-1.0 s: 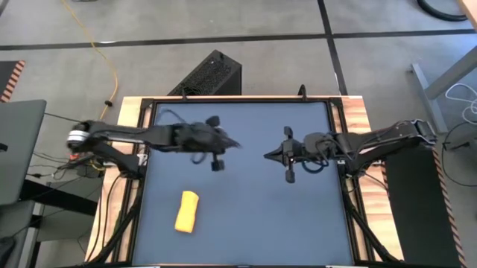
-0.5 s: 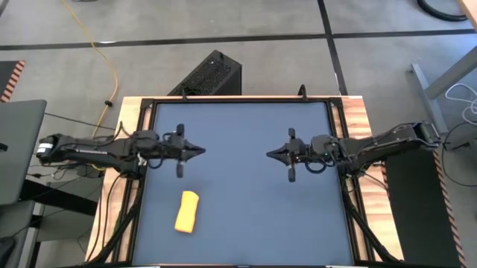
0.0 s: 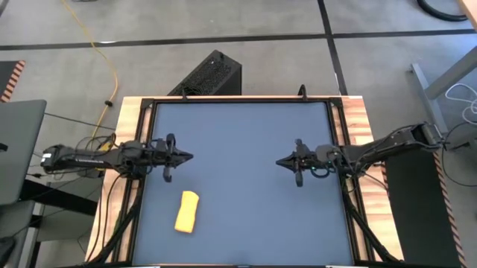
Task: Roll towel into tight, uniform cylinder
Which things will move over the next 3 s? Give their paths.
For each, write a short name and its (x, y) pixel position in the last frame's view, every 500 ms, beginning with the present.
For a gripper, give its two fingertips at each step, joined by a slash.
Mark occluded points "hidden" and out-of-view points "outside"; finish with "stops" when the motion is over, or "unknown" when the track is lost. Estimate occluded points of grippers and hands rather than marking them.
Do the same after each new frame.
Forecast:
robot's right gripper: (274, 162)/(274, 162) (286, 155)/(286, 154) (294, 154)/(294, 154) stops

